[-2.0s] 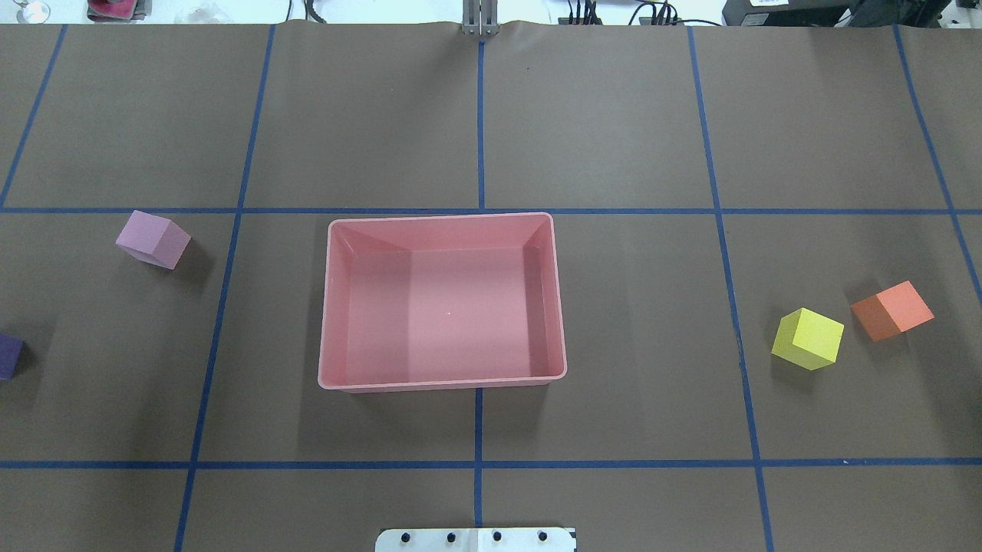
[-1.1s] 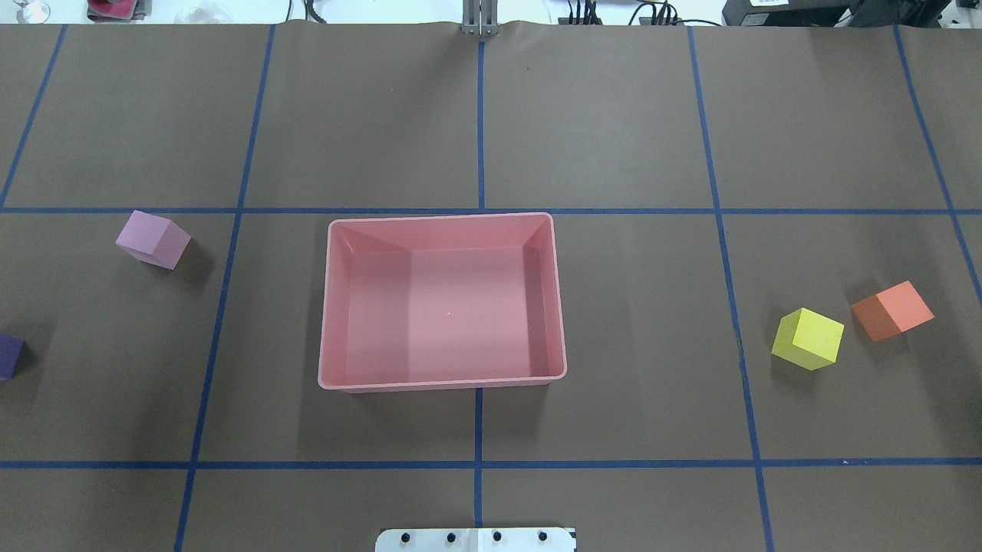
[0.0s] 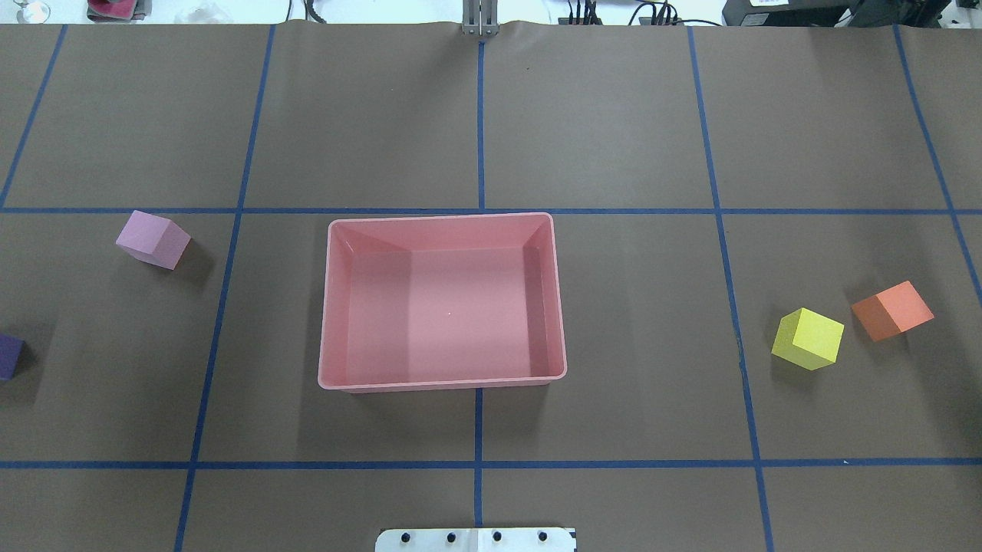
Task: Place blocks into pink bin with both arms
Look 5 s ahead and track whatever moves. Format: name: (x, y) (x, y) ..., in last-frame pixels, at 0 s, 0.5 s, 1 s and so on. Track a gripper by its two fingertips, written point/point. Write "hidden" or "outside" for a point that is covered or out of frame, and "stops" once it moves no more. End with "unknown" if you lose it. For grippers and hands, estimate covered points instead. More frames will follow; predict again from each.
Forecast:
light pink block: (153, 239) (153, 239) (153, 239) (153, 239) (153, 239) (153, 239) (153, 240) (153, 241) (155, 247) (150, 218) (187, 179)
robot's left gripper: outside outside (20, 201)/(77, 216) (77, 199)/(132, 215) (94, 201)/(148, 216) (116, 210)/(168, 224) (117, 217)/(169, 231) (126, 229)/(174, 243) (144, 239)/(177, 247) (136, 211)/(174, 216) (177, 174)/(221, 172)
robot's right gripper: outside outside outside outside outside outside outside outside outside outside (950, 190)/outside

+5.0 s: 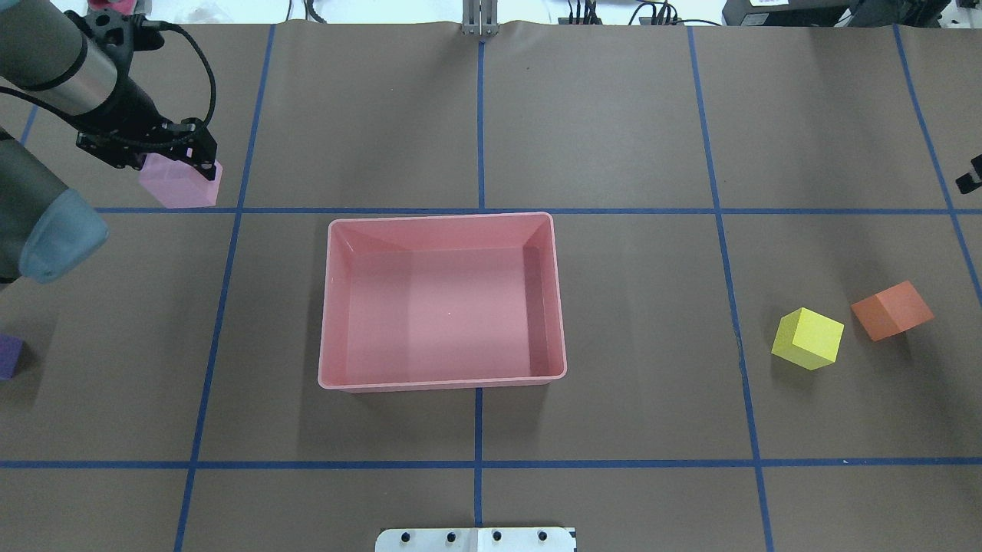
light pink block: (180, 178) (289, 188) (371, 223) (382, 231) (407, 256) (432, 281) (494, 307) stops
orange block: (891, 311) (891, 311) (891, 311) (891, 311) (891, 311) (891, 310) (889, 292) (889, 250) (842, 203) (709, 204) (590, 247)
robot's left gripper: (173, 176)/(216, 174) (279, 190)/(324, 180) (354, 224)/(399, 212) (361, 230)/(406, 218) (376, 246)/(421, 235) (396, 263)/(451, 250) (396, 269)/(463, 256) (359, 246)/(428, 236) (196, 226)/(265, 230) (35, 223)/(104, 236) outside
robot's right gripper: (957, 189)/outside (898, 241)/(948, 228) (884, 284)/(933, 268) (874, 309)/(922, 291) (874, 322)/(921, 304) (876, 321)/(909, 308) (875, 310)/(906, 298) (889, 270)/(919, 262) (820, 204)/(857, 200) (677, 205)/(724, 205) (553, 252)/(603, 254)

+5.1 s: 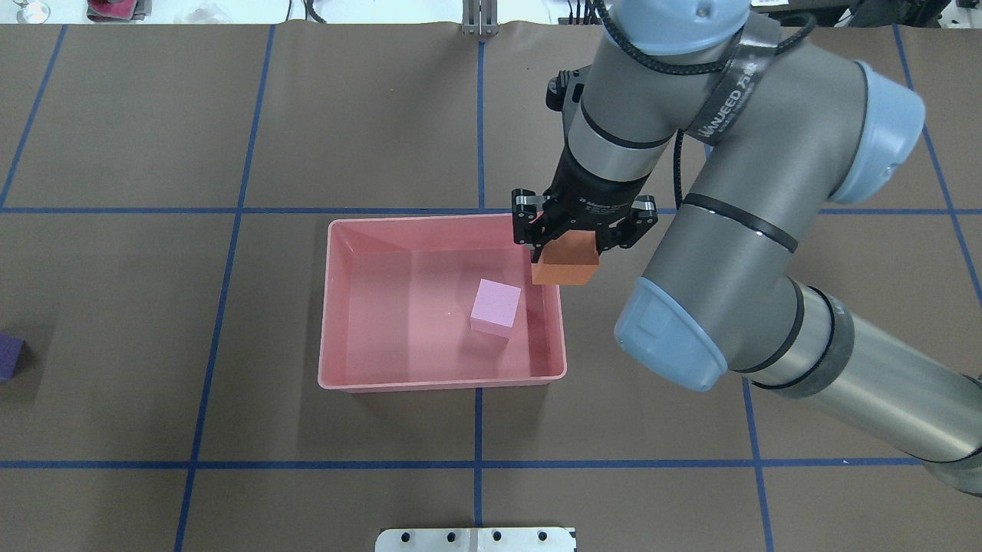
orange block: (566, 256) (528, 271) (510, 281) (505, 283) (496, 287) (473, 296) (457, 307) (423, 310) (423, 341) (431, 357) (431, 357)
purple block: (5, 356) (5, 356) (5, 356) (5, 356) (5, 356) (5, 356) (5, 356) (5, 356) (5, 347) (25, 311) (154, 279)
robot's left gripper: outside outside outside outside outside/(1, 326) outside/(1, 332) outside outside outside outside (76, 220)/(118, 206)
robot's right gripper: (535, 258)/(585, 259) (488, 278)/(535, 280) (481, 286)/(528, 287) (478, 287)/(525, 289) (471, 287)/(518, 288) (446, 297)/(492, 299) (422, 314)/(466, 316) (395, 309)/(444, 312) (376, 301)/(444, 309) (407, 273)/(474, 282) (540, 233)/(608, 236)

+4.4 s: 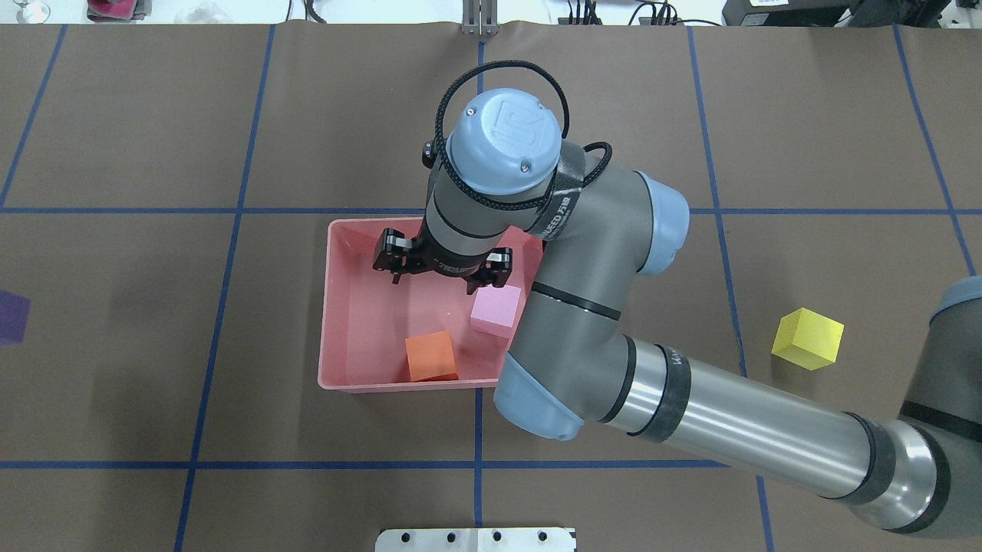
purple block: (8, 316) (136, 284) (265, 252) (324, 266) (353, 281) (361, 290) (376, 298) (390, 325) stops
robot's left gripper: outside (47, 226)/(90, 214) (241, 239)/(281, 220) (300, 264)/(339, 246) (331, 278)/(369, 262) (336, 286)/(375, 270) (347, 290)/(392, 274) (343, 291)/(408, 270) stops
robot's right gripper: (397, 279)/(465, 288) (517, 236)/(585, 242) (656, 226)/(721, 216) (761, 250)/(822, 240) (782, 267)/(831, 239) (787, 285)/(820, 243) (787, 300)/(817, 257) (788, 305)/(818, 263) (786, 327)/(814, 287) (795, 348)/(822, 308) (798, 356)/(824, 319)

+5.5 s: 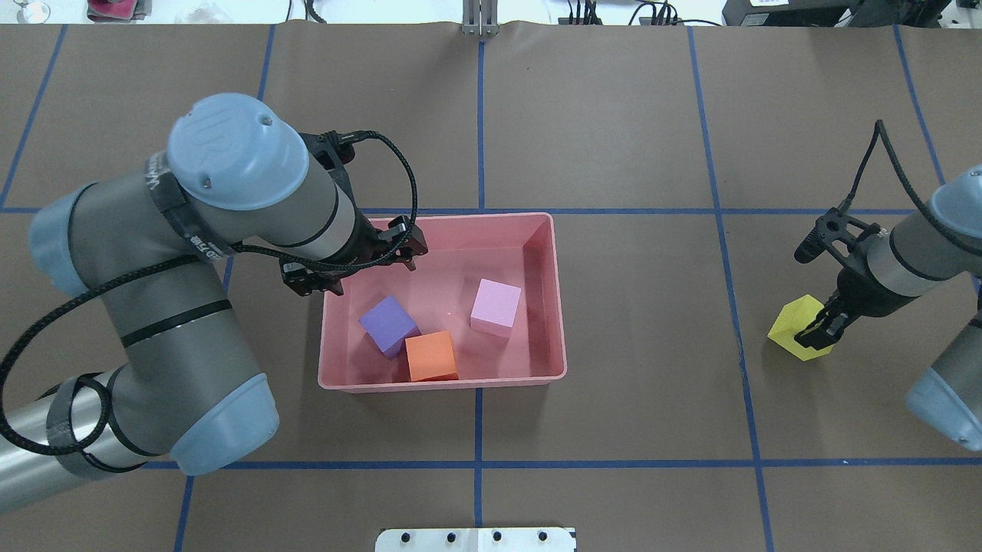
yellow block: (804, 328) (777, 286) (726, 253) (514, 290) (509, 325) (504, 353) stops
robot's left gripper: (342, 287)/(408, 265) (262, 261)/(334, 253) (159, 241)/(230, 248) (117, 237)/(186, 248) (113, 236)/(183, 246) (110, 236)/(179, 246) (95, 221)/(165, 228) outside/(46, 197) outside outside outside
robot's right gripper: (801, 340)/(819, 316) (785, 286)/(808, 267) (620, 249)/(657, 246) (488, 287)/(531, 290) (466, 303)/(516, 304) (477, 288)/(547, 291) (628, 245)/(701, 238) (808, 216)/(879, 199) outside outside outside

